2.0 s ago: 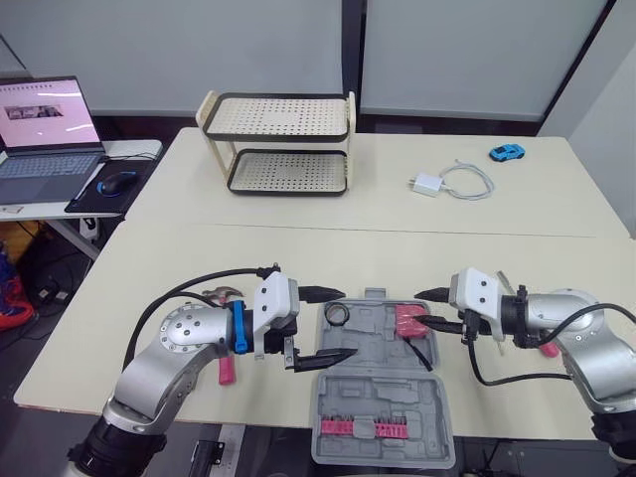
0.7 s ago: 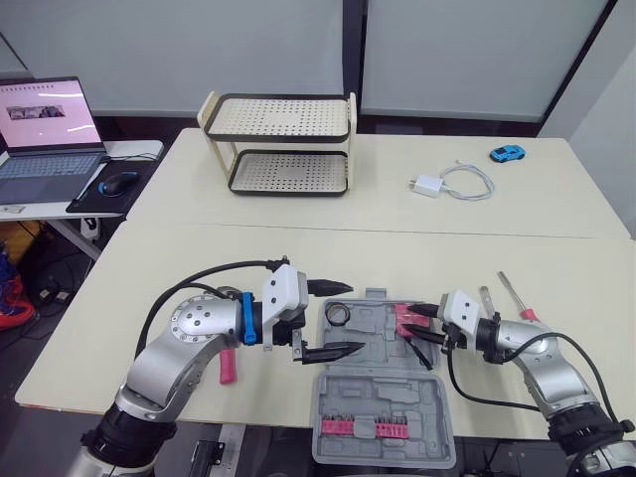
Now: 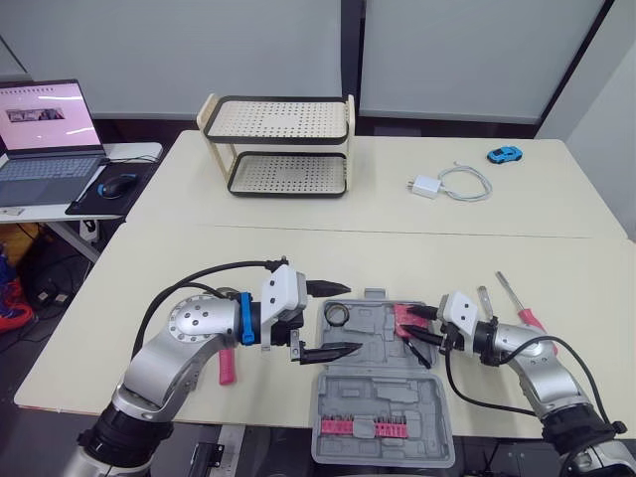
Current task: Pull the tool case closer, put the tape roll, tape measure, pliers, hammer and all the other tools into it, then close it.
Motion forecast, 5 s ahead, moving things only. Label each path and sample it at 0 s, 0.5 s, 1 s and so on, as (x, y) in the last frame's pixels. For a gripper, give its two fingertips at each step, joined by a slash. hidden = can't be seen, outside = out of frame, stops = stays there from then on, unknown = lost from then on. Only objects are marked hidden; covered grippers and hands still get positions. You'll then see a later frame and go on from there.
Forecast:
pink and black pliers: hidden (183, 351) (183, 351) (176, 356) (177, 356) (180, 353) (183, 351) (183, 351) (183, 351) (180, 349) (169, 330)
left gripper: (352, 290)/(363, 345) (281, 271)/(296, 317) (89, 300)/(125, 320) (73, 313)/(112, 328) (54, 332)/(99, 339) (55, 359)/(103, 360) (97, 369)/(143, 367) (159, 343)/(201, 339) (173, 339)/(212, 338) (173, 337)/(197, 333) (173, 314)/(192, 323)
right gripper: (406, 309)/(399, 326) (438, 277)/(427, 320) (613, 288)/(582, 316) (602, 287)/(573, 315) (505, 258)/(489, 300) (411, 245)/(410, 303) (387, 259)/(393, 322) stops

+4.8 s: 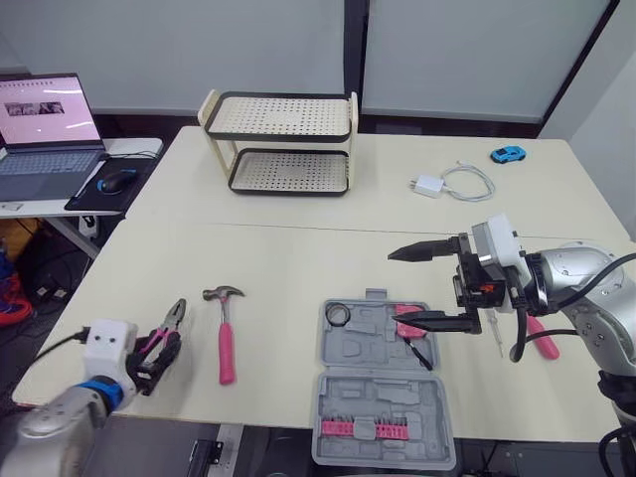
pink and black pliers: (157, 347) (186, 304) (276, 307) (336, 307) (345, 306) (346, 306) (348, 306) (354, 317) (365, 342) stops
left gripper: (155, 332)/(179, 333) (201, 286)/(211, 308) (284, 289)/(293, 314) (339, 291)/(347, 317) (348, 290)/(354, 316) (348, 286)/(354, 318) (345, 276)/(350, 322) (300, 304)/(297, 362) (277, 312)/(276, 372) (274, 312)/(273, 374) (274, 313)/(271, 376)
right gripper: (388, 257)/(392, 318) (390, 260)/(392, 319) (381, 272)/(380, 327) (372, 279)/(369, 331) (363, 281)/(361, 328) (361, 285)/(359, 322) (363, 293)/(361, 316) (373, 304)/(372, 324) (386, 330)/(384, 347) (385, 336)/(383, 352) (381, 336)/(379, 351)

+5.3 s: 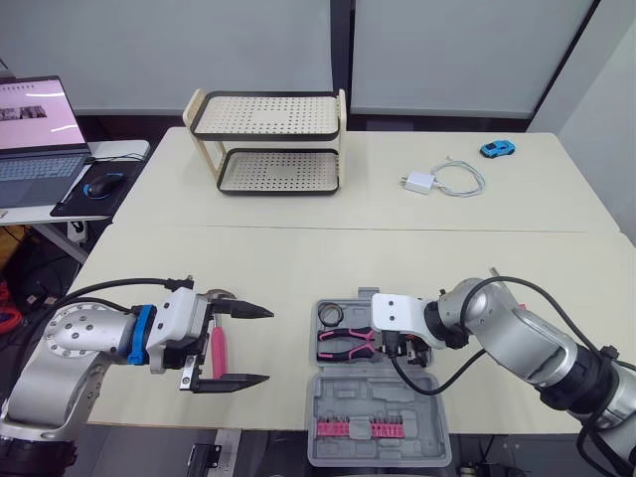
left gripper: (274, 315)/(269, 378) (275, 316)/(270, 379) (277, 317)/(271, 379) (279, 317)/(273, 379) (282, 317)/(275, 379) (282, 316)/(275, 378) (272, 312)/(267, 373) (226, 303)/(229, 357) (192, 303)/(202, 349) (178, 317)/(190, 353) (236, 350)/(240, 365)
right gripper: (378, 336)/(376, 351) (377, 337)/(375, 353) (378, 336)/(378, 359) (372, 334)/(374, 356) (361, 331)/(366, 344) (359, 334)/(364, 343) (372, 332)/(375, 343) (436, 306)/(432, 341) (488, 297)/(479, 342) (521, 310)/(512, 346) (478, 346)/(476, 359)

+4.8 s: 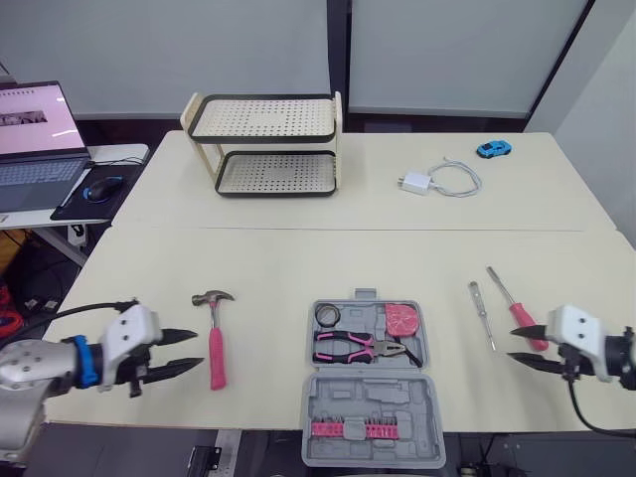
grey tool case: (373, 382) (373, 382) (373, 381) (373, 377) (375, 373) (379, 355) (381, 342) (382, 334) stops
pink and black pliers: (358, 349) (358, 349) (358, 348) (360, 345) (362, 341) (366, 325) (369, 313) (371, 306) stops
pink tape measure: (401, 320) (401, 320) (402, 320) (404, 319) (405, 316) (408, 302) (412, 293) (412, 286) stops
black tape roll: (328, 315) (328, 315) (329, 314) (331, 312) (332, 309) (338, 295) (343, 284) (345, 278) stops
left gripper: (199, 334)/(205, 359) (280, 366)/(282, 372) (308, 367)/(310, 372) (318, 362)/(320, 366) (320, 358)/(322, 362) (327, 340)/(329, 343) (332, 326)/(333, 329) (334, 319)/(336, 322) stops
right gripper: (509, 332)/(506, 354) (444, 363)/(443, 366) (429, 369)/(428, 373) (422, 367)/(421, 369) (422, 362)/(421, 365) (426, 345)/(425, 348) (428, 334)/(427, 337) (428, 325)/(427, 328) stops

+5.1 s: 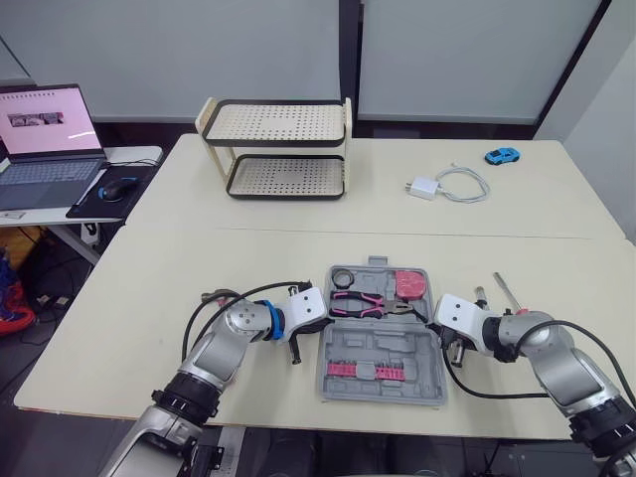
left gripper: (332, 319)/(334, 322) (310, 316)/(313, 320) (212, 280)/(228, 302) (155, 292)/(181, 311) (98, 305)/(135, 319) (164, 291)/(189, 320) (260, 271)/(270, 320) (338, 254)/(335, 318) (342, 253)/(342, 315) stops
right gripper: (426, 324)/(425, 327) (444, 320)/(443, 324) (542, 275)/(526, 293) (585, 287)/(560, 306) (627, 299)/(594, 319) (631, 302)/(594, 322) (625, 303)/(585, 322) (608, 300)/(566, 318) (550, 284)/(510, 300) (501, 291)/(468, 302) (492, 299)/(464, 308)

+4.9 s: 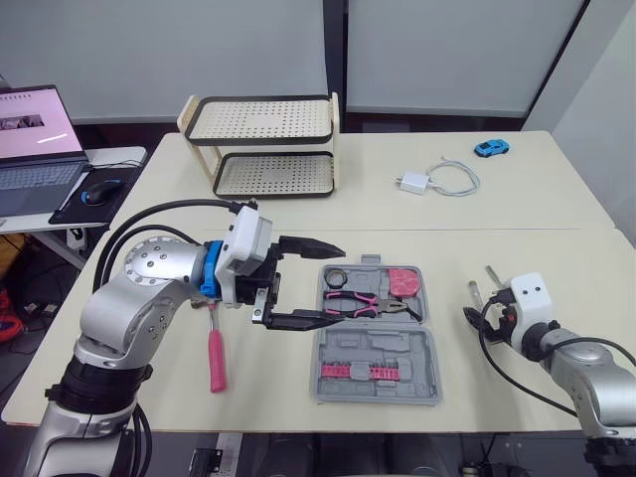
clear tester screwdriver: (482, 315) (482, 315) (482, 315) (475, 313) (449, 307) (402, 318) (381, 335) (371, 335) (361, 335) stops
left gripper: (346, 253)/(346, 318) (346, 255)/(346, 320) (347, 257)/(345, 322) (343, 260)/(340, 325) (325, 275)/(318, 339) (301, 296)/(292, 359) (289, 304)/(278, 366) (285, 306)/(274, 367) (280, 308)/(270, 368) stops
right gripper: (492, 298)/(463, 307) (490, 303)/(464, 312) (486, 304)/(464, 311) (474, 306)/(468, 310) (445, 299)/(440, 306) (400, 313)/(397, 322) (381, 329)/(380, 338) (370, 329)/(369, 338) (359, 330)/(358, 339) stops

